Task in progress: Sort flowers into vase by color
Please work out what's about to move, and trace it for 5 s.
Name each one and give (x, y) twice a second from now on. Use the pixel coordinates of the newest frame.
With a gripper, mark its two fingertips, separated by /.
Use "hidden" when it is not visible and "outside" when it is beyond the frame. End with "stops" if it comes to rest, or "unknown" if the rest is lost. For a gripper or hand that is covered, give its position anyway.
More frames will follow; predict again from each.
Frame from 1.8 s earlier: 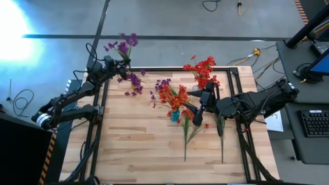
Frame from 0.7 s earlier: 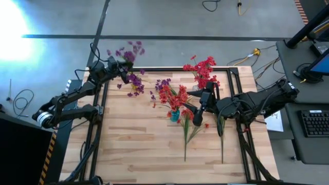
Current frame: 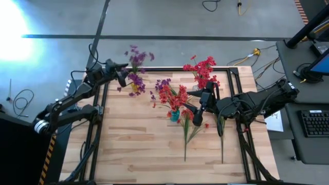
robot's left gripper: (129, 65)/(132, 69) (121, 65)/(125, 69) (114, 64)/(117, 69) (111, 71)/(112, 77) (117, 73)/(116, 81) (130, 83)/(128, 91) (139, 97)/(137, 104) (143, 102)/(140, 109) (144, 101)/(142, 108) (147, 102)/(145, 109) (147, 101)/(145, 108)
robot's right gripper: (182, 103)/(186, 93) (182, 103)/(186, 93) (183, 111)/(186, 101) (195, 123)/(201, 118) (208, 129)/(214, 124) (212, 125)/(219, 120) (215, 129)/(223, 126) (215, 130)/(225, 128) (215, 131)/(224, 130) (218, 131)/(221, 130) (219, 130)/(220, 130)

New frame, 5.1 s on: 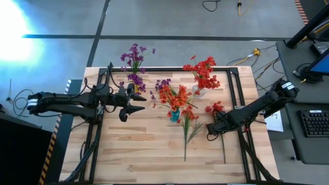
red flower bunch: (218, 121) (215, 109) (209, 100) (213, 80) (210, 76) (209, 73) (208, 65) (207, 59) (206, 59) (205, 58) (203, 59)
robot's right gripper: (219, 130)/(221, 130) (217, 118)/(218, 118) (211, 113)/(212, 113) (211, 88)/(212, 87) (205, 85)/(206, 84) (205, 82)/(205, 82) (203, 74)/(204, 74) (204, 69)/(205, 69) (206, 67)/(206, 67) (204, 66)/(204, 66) (201, 68)/(202, 68)

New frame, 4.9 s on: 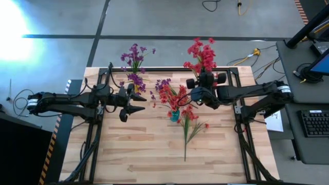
red flower bunch: (203, 59) (202, 60) (201, 63) (201, 66) (201, 68) (201, 69) stops
robot's left gripper: (147, 101)/(145, 108) (147, 101)/(145, 108) (147, 101)/(145, 108) (147, 101)/(145, 108) (147, 101)/(145, 108) (147, 101)/(145, 108) (147, 101)/(145, 108) (147, 101)/(145, 108) (147, 104)/(145, 110) (140, 129)/(138, 134) (143, 139)/(143, 144)
robot's right gripper: (202, 67)/(203, 67) (200, 68)/(201, 68) (199, 69)/(203, 68) (195, 70)/(203, 68) (193, 74)/(203, 70) (191, 78)/(202, 73) (194, 82)/(203, 77) (198, 86)/(207, 80) (201, 85)/(208, 78) (204, 101)/(209, 92) (209, 114)/(211, 105)

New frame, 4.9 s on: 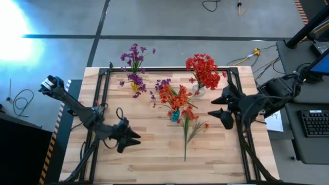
orange-red flower bunch: (189, 127) (189, 127) (189, 127) (189, 127) (189, 127) (189, 127) (189, 127) (189, 127) (189, 127) (190, 129) (193, 135)
robot's left gripper: (141, 138)/(140, 143) (157, 146)/(159, 153) (168, 152)/(172, 158) (169, 152)/(173, 157) (174, 150)/(179, 155) (182, 147)/(187, 152) (182, 141)/(189, 148) (185, 142)/(192, 149) (184, 141)/(189, 146) (183, 142)/(186, 145) (178, 145)/(178, 145)
robot's right gripper: (208, 113)/(211, 103) (212, 122)/(215, 114) (214, 124)/(216, 115) (216, 125)/(218, 116) (217, 131)/(219, 121) stops

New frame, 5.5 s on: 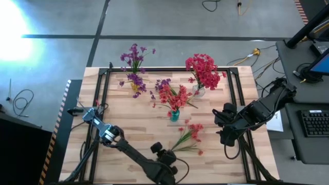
orange-red flower bunch: (186, 140) (186, 140) (186, 140) (186, 140) (186, 140) (186, 140) (186, 140) (187, 142) (190, 146) (186, 147) (184, 144)
robot's left gripper: (170, 150)/(171, 151) (171, 147)/(174, 152) (166, 142)/(168, 146) (167, 145)/(168, 147) (177, 156)/(177, 159) (178, 151)/(179, 156) (176, 146)/(179, 155) (175, 147)/(177, 154) (174, 150)/(175, 150) (170, 150)/(170, 150) (164, 149)/(164, 149)
robot's right gripper: (217, 133)/(218, 122) (217, 133)/(218, 122) (216, 134)/(217, 123) (217, 136)/(217, 125) (221, 142)/(220, 130) (220, 144)/(219, 132) (220, 144)/(219, 133) (219, 145)/(218, 133) (219, 146)/(218, 134) (211, 143)/(211, 131) (209, 152)/(209, 140)

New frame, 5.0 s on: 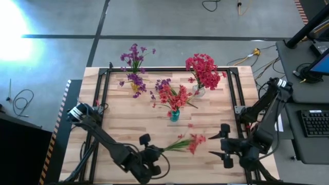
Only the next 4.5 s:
orange-red flower bunch: (184, 144) (192, 140) (200, 138) (205, 136) (204, 136) (205, 136) (204, 131) (198, 112) (198, 108) (198, 103)
robot's left gripper: (164, 149)/(164, 149) (166, 144)/(166, 144) (179, 147)/(179, 147) (184, 146)/(184, 146) (185, 145)/(185, 145) (182, 146)/(185, 152) (157, 140)/(158, 146) (145, 129)/(146, 132) (149, 133)/(149, 135) (152, 127)/(153, 132)
robot's right gripper: (209, 152)/(209, 140) (204, 157)/(203, 146) (194, 154)/(194, 143) (188, 150)/(188, 138) (185, 146)/(185, 138) (185, 142)/(185, 142) (188, 133)/(188, 133) (183, 116)/(183, 116) (186, 118)/(186, 117) (188, 110)/(188, 110)

